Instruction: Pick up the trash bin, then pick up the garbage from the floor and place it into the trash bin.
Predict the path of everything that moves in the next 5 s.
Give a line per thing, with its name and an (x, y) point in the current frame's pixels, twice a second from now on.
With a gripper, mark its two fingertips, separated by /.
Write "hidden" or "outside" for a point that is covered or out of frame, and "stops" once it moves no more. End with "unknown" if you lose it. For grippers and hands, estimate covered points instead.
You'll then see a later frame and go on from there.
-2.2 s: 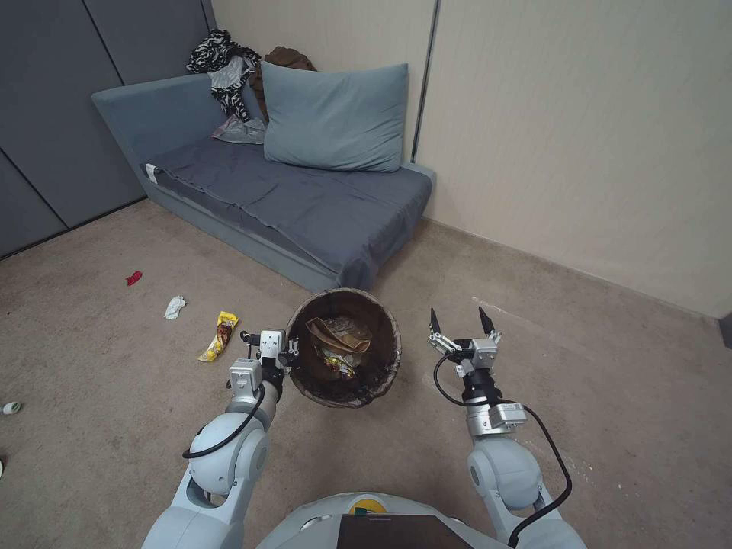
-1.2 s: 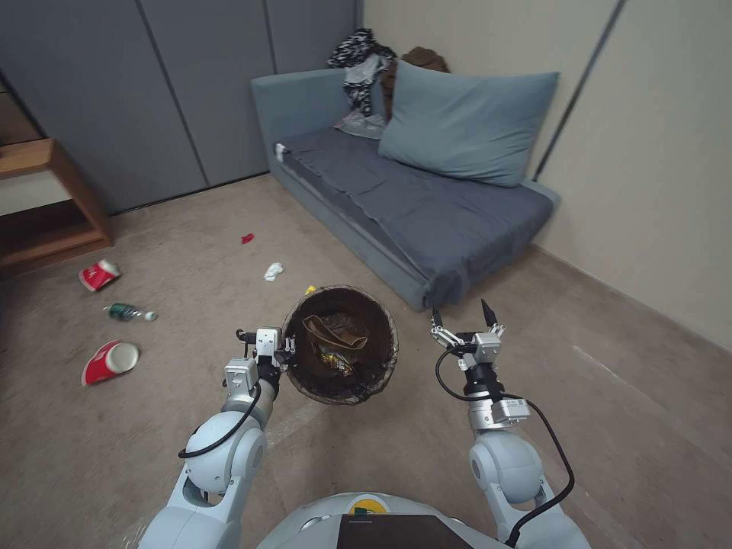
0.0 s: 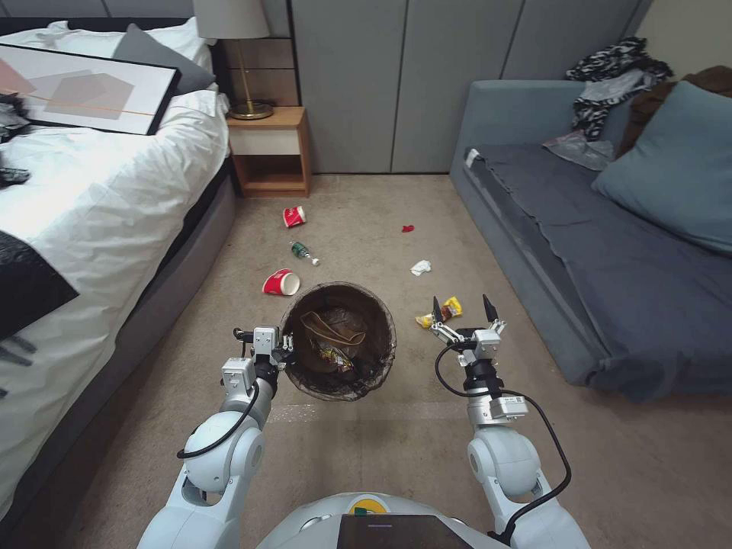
yellow snack wrapper: (440, 313) (444, 315) (445, 317) (454, 351) (456, 359) (456, 359) (456, 359) (456, 359) (456, 359) (457, 357) (459, 347)
crumpled white tissue: (421, 268) (424, 269) (426, 271) (431, 292) stops
small red wrapper: (408, 229) (412, 229) (413, 231) (417, 245) stops
robot's right gripper: (482, 296)/(435, 298) (482, 295)/(436, 298) (482, 297)/(435, 299) (481, 297)/(435, 300) (482, 293)/(435, 297) (483, 288)/(438, 288) (467, 305)/(430, 299) (475, 337)/(441, 331) (474, 350)/(442, 344) (471, 359)/(441, 352) (463, 358)/(450, 355)

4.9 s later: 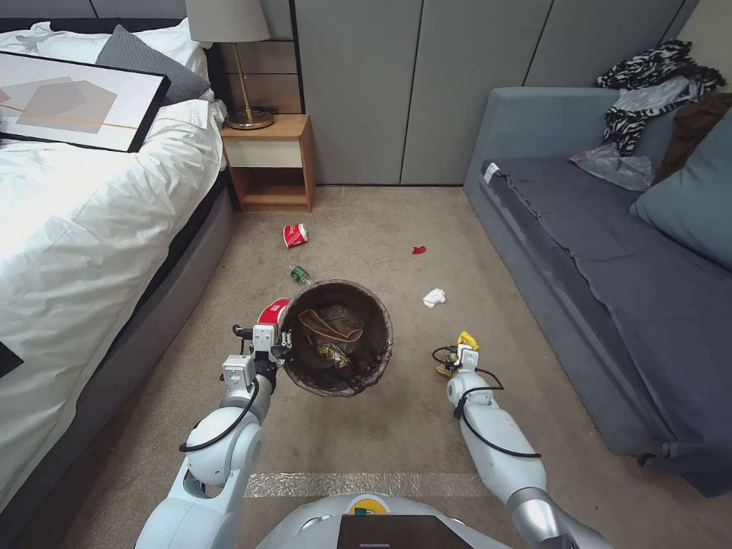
yellow snack wrapper: (460, 353) (455, 321) (451, 289) (421, 270) (351, 270) (339, 307) (332, 334) (331, 349) (339, 349) stops
robot's right gripper: (465, 359)/(448, 355) (457, 354)/(457, 354) (460, 330)/(460, 330) (429, 240)/(429, 240) (350, 269)/(350, 269) (335, 307)/(334, 307) (337, 313)/(324, 322) (350, 308)/(317, 332) (409, 270)/(363, 287) (456, 286)/(407, 295) (474, 309)/(427, 313)

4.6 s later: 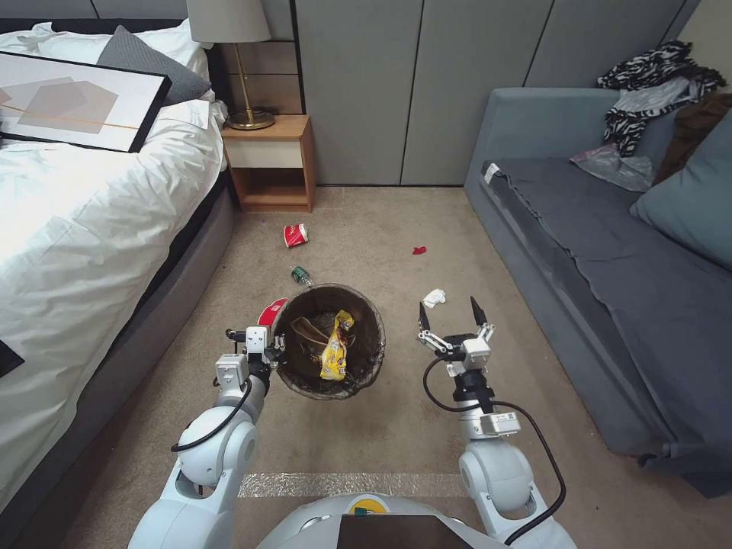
crumpled white tissue: (433, 297) (433, 297) (437, 309) (446, 347) (452, 363) stops
small red wrapper: (419, 249) (419, 249) (421, 258) (428, 285) (430, 295) stops
robot's right gripper: (459, 288)/(410, 296) (474, 309)/(428, 313) (475, 308)/(429, 312) (474, 307)/(428, 312) (475, 302)/(428, 308) (478, 308)/(435, 306) (465, 333)/(429, 331) (462, 343)/(428, 341) (463, 360)/(430, 357) (458, 369)/(436, 367) (448, 365)/(444, 365)

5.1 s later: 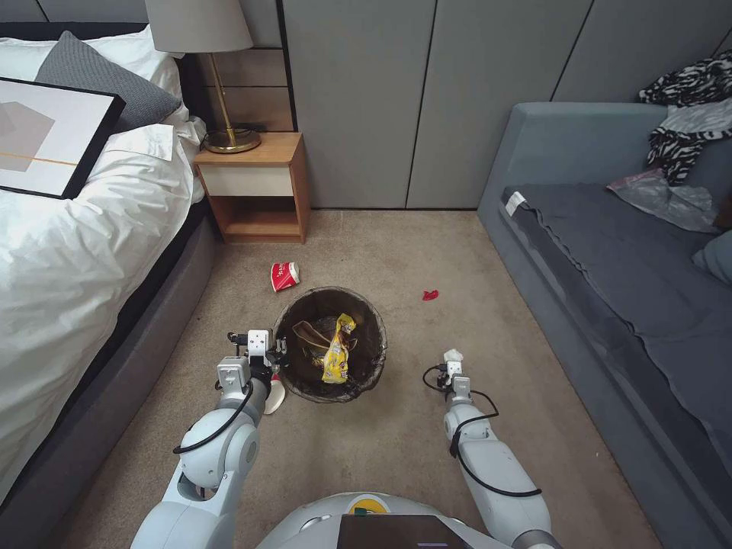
crumpled white tissue: (452, 363) (452, 358) (415, 274) (357, 271) (331, 298) (329, 320) (344, 363) (341, 364) (338, 365) stops
robot's right gripper: (446, 365)/(446, 365) (446, 357)/(446, 357) (414, 285)/(414, 285) (377, 276)/(377, 276) (336, 297)/(336, 297) (328, 329)/(326, 331) (338, 329)/(316, 347) (351, 320)/(313, 351) (404, 284)/(358, 305) (466, 291)/(417, 299) (481, 318)/(435, 321)

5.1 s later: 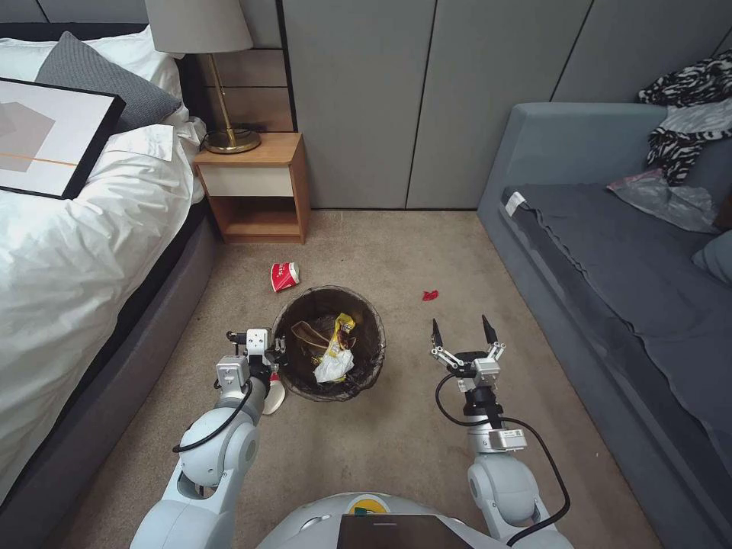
small red wrapper: (430, 295) (431, 302) (440, 337) (448, 365) (455, 393) stops
robot's right gripper: (480, 318)/(434, 321) (479, 314)/(434, 318) (478, 314)/(433, 318) (476, 311)/(429, 317) (475, 310)/(428, 317) (477, 314)/(430, 319) (477, 351)/(436, 351) (469, 385)/(433, 383) (470, 394)/(434, 391) stops

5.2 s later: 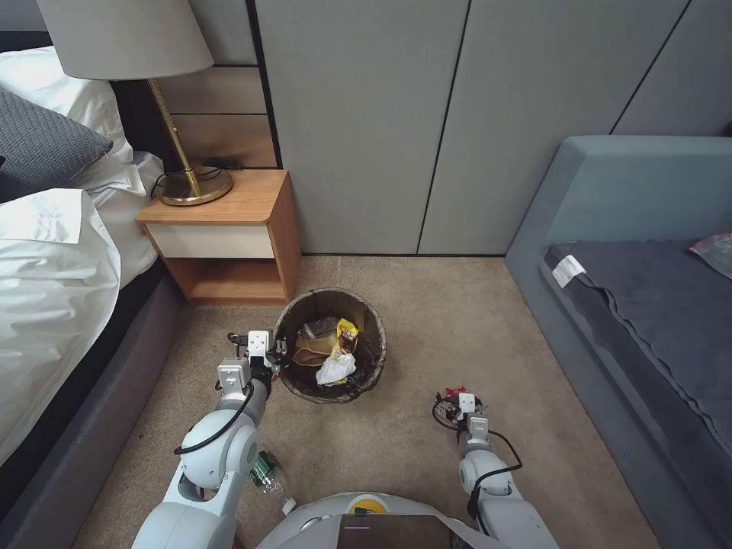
dark round trash bin: (331, 345) (331, 345) (331, 345) (330, 345) (330, 345) (333, 347) (339, 352) stops
yellow snack wrapper: (341, 351) (341, 351) (341, 351) (341, 351) (340, 350) (343, 353) (349, 358) stops
crumpled white tissue: (336, 368) (336, 368) (336, 368) (336, 368) (335, 367) (339, 370) (344, 374) (347, 376) stops
small red wrapper: (455, 393) (455, 393) (455, 393) (457, 391) (458, 388) (430, 334) (378, 298) (340, 315) hidden hidden hidden
robot's left gripper: (285, 327)/(287, 327) (285, 327)/(287, 327) (285, 327)/(287, 327) (285, 326)/(287, 326) (285, 325)/(287, 325) (287, 327)/(289, 327) (298, 332)/(299, 332) (300, 333)/(302, 333) stops
robot's right gripper: (472, 397)/(437, 393) (471, 396)/(437, 393) (466, 396)/(445, 394) (457, 396)/(454, 396) (457, 394)/(456, 394) (443, 328)/(443, 328) (371, 294)/(370, 294) (330, 330)/(330, 330) (331, 338)/(323, 346) (341, 332)/(315, 360) (352, 323)/(316, 359)

